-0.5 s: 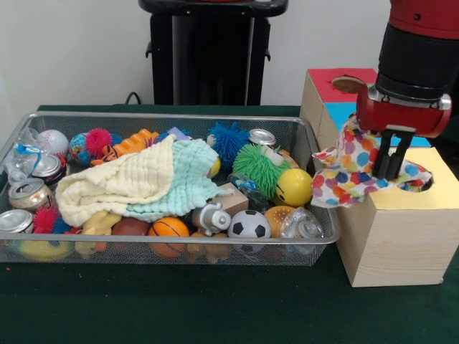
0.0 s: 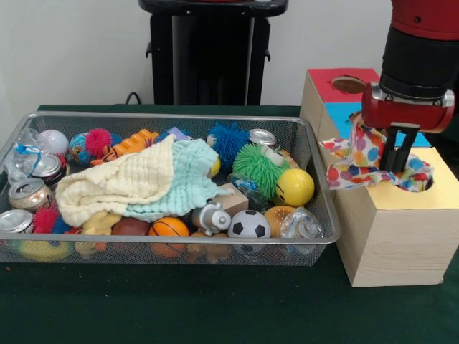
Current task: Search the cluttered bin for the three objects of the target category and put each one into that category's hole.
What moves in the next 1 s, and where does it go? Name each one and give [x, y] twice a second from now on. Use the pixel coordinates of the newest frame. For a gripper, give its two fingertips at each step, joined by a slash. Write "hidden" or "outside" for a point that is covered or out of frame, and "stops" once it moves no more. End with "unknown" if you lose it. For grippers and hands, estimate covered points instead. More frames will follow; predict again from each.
polka dot cloth: [373, 159] [386, 159] [400, 171]
gripper: [388, 172]/[388, 172] [405, 180]/[405, 180] [415, 200]/[415, 200]

